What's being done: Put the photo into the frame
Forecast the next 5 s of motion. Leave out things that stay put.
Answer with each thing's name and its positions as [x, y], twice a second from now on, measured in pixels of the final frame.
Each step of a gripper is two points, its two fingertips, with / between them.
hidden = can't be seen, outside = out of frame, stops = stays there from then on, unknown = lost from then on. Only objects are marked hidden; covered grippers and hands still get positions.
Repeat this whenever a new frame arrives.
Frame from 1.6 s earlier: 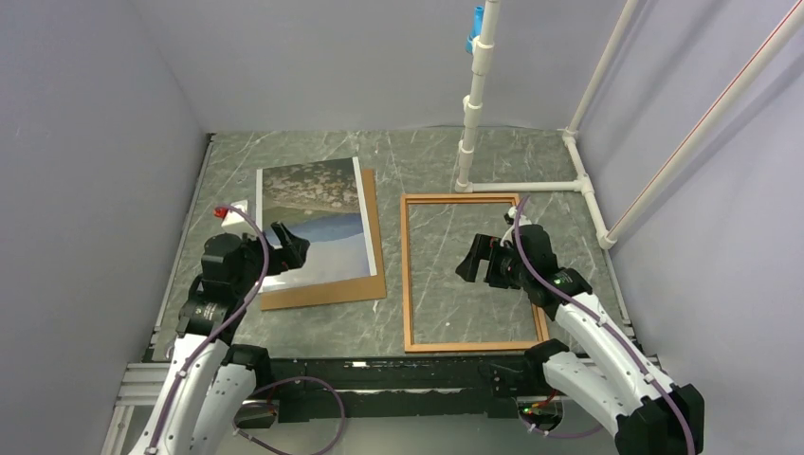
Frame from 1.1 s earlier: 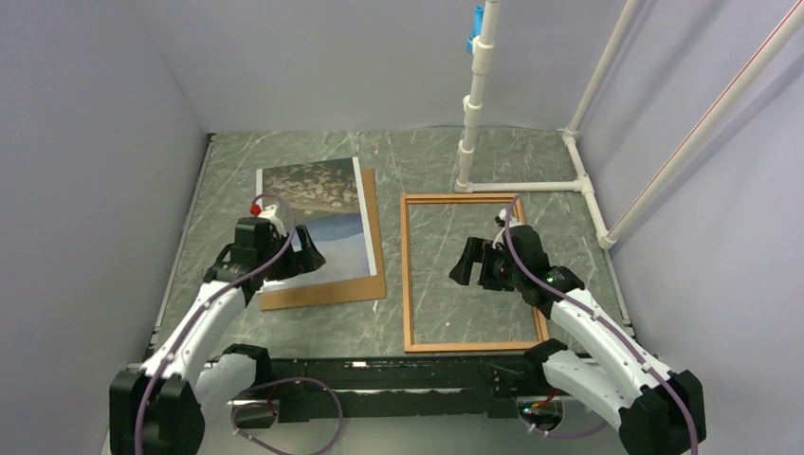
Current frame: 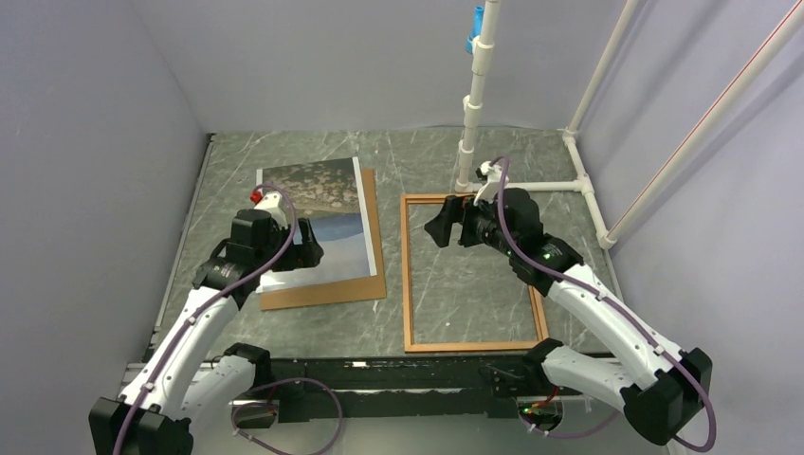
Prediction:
robot's left gripper: [287, 254]/[321, 251] [284, 253]/[319, 251] [281, 255]/[316, 252] [258, 259]/[293, 247] [239, 260]/[268, 239] [248, 268]/[273, 245] [252, 262]/[275, 240] [249, 263]/[274, 241] [246, 267]/[272, 246] [253, 263]/[279, 244] [258, 258]/[285, 242]
robot's right gripper: [427, 225]/[459, 219] [481, 206]/[522, 197] [458, 191]/[498, 178] [425, 205]/[458, 199] [394, 231]/[425, 228] [358, 240]/[386, 238] [353, 244]/[381, 243] [355, 247]/[384, 244] [343, 244]/[372, 242] [341, 244]/[369, 243] [348, 248]/[375, 251]

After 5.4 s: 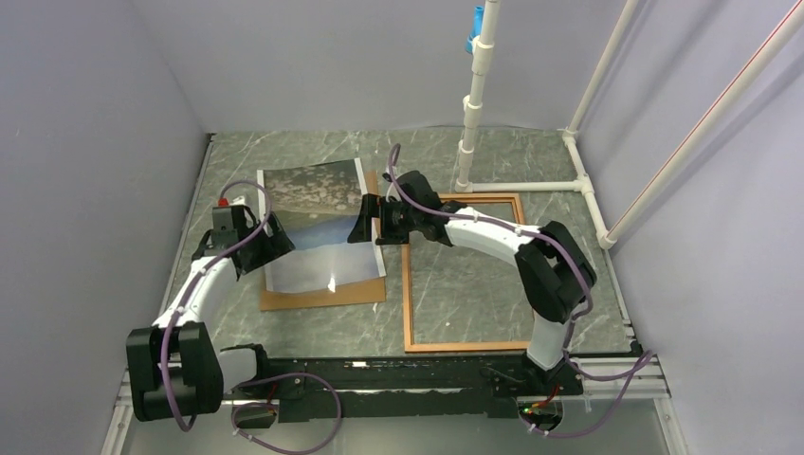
clear plastic sheet: [319, 225] [328, 234] [333, 237] [335, 238] [336, 239] [350, 250] [367, 257] [375, 256] [377, 254] [380, 252] [395, 246]
robot's left gripper: [266, 260]/[294, 246] [282, 279]/[311, 267] [274, 290]/[305, 275] [279, 261]/[309, 248] [288, 257]/[316, 245] [298, 264]/[326, 256] [308, 277]/[336, 270] [309, 275]/[338, 268] [311, 274]/[340, 266] [313, 273]/[341, 265] [309, 253]/[338, 251]
robot's right gripper: [348, 241]/[374, 243] [379, 264]/[408, 265] [407, 269]/[438, 271] [399, 243]/[423, 250] [385, 251]/[404, 257] [390, 262]/[410, 267] [412, 283]/[438, 287] [414, 265]/[433, 274] [407, 258]/[416, 268] [412, 264]/[412, 264] [426, 247]/[426, 247]

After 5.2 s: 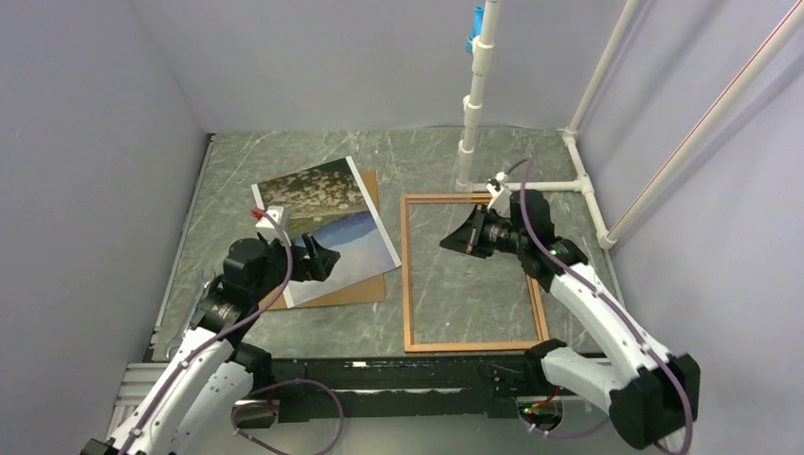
landscape photo: [325, 230] [325, 230] [325, 230] [324, 229] [315, 225] [305, 222] stops
wooden picture frame: [471, 270] [471, 270] [471, 270] [469, 271] [456, 273] [442, 274] stops
clear plastic sheet: [407, 241] [434, 243] [461, 242] [465, 243] [457, 245] [448, 247] [441, 246] [436, 244] [433, 244] stops
robot's left gripper: [308, 249]/[338, 253] [337, 242]/[372, 253] [383, 254]/[410, 261] [399, 269]/[407, 271] [392, 268]/[392, 268] [376, 272]/[376, 272] [361, 275]/[376, 274] [351, 276]/[381, 274] [349, 282]/[383, 278] [353, 287]/[381, 283] [360, 298]/[373, 296]
robot's right gripper: [442, 242]/[442, 242] [475, 239]/[475, 240] [510, 224]/[511, 224] [513, 230]/[514, 230] [507, 234]/[508, 234] [497, 239]/[498, 239] [490, 239]/[490, 239] [478, 232]/[478, 232] [472, 229]/[472, 229] [470, 236]/[471, 236] [465, 240]/[466, 240]

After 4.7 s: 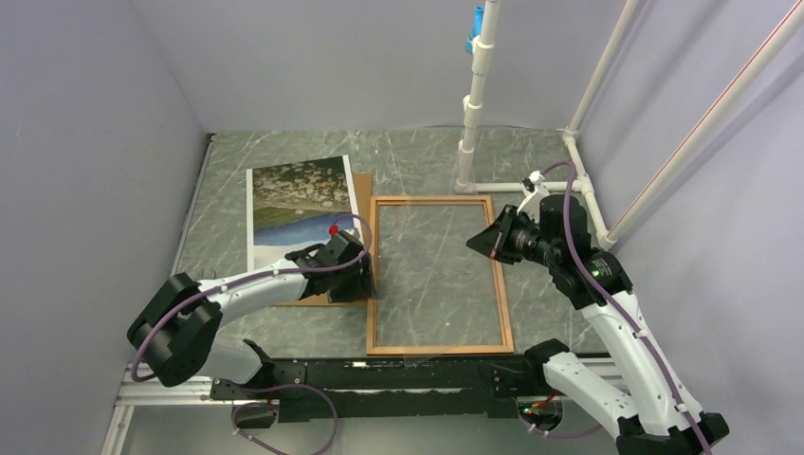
robot's left gripper: [353, 298]/[376, 294] [363, 297]/[372, 296] [369, 296]/[369, 296] [378, 293]/[378, 293] stops
robot's right gripper: [469, 242]/[469, 242] [460, 232]/[460, 232] [455, 211]/[455, 211] [459, 221]/[459, 221] [460, 228]/[460, 228] [459, 231]/[459, 231] [459, 233]/[460, 234] [460, 226]/[460, 226] [458, 230]/[459, 230] [461, 237]/[461, 238] [465, 241]/[466, 241]

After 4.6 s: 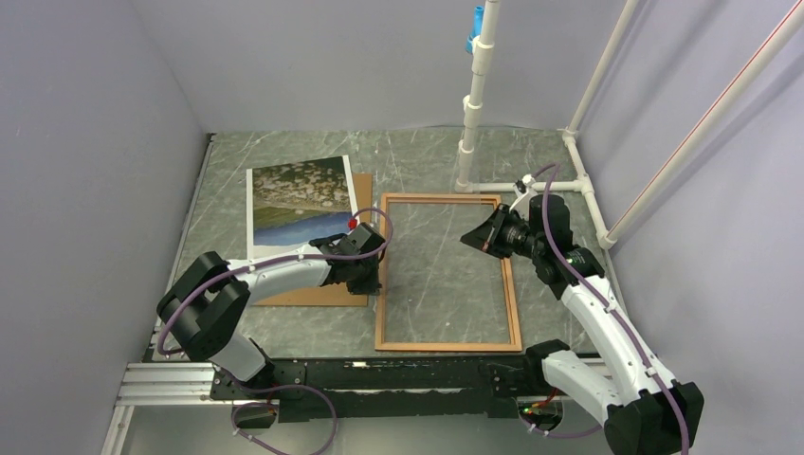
clear plastic sheet: [432, 251] [434, 254] [436, 255] [435, 254] [435, 254] [436, 256] [437, 258] [438, 265] [441, 268] stops
robot's right gripper: [462, 238]/[463, 238] [467, 242]/[468, 242] [477, 241]/[478, 241] [475, 246]/[475, 246] [468, 239]/[469, 240] [466, 239]/[466, 239] [470, 242]/[470, 242] [467, 261]/[471, 263] [458, 261]/[479, 269] [460, 266]/[488, 276] [463, 265]/[491, 275]

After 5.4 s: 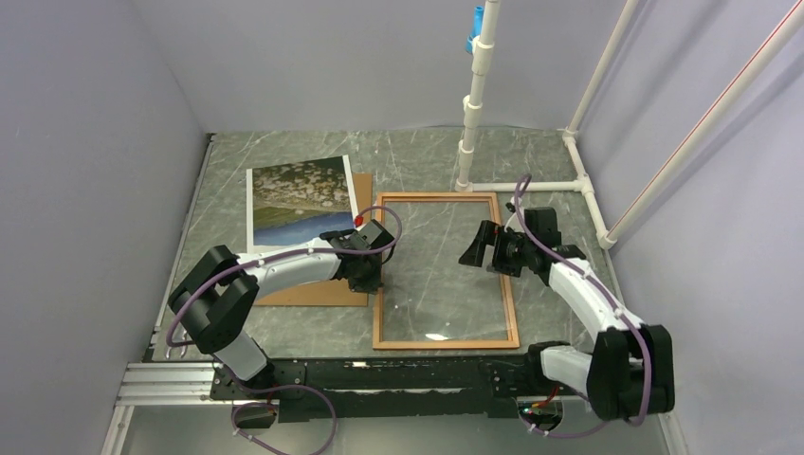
robot's right gripper: [460, 260]/[486, 267] [456, 256]/[478, 257] [455, 256]/[475, 255] [456, 258]/[479, 261] [462, 262]/[489, 269] [470, 266]/[500, 275] [477, 266]/[508, 277] [476, 261]/[507, 272] [473, 259]/[503, 270] stops

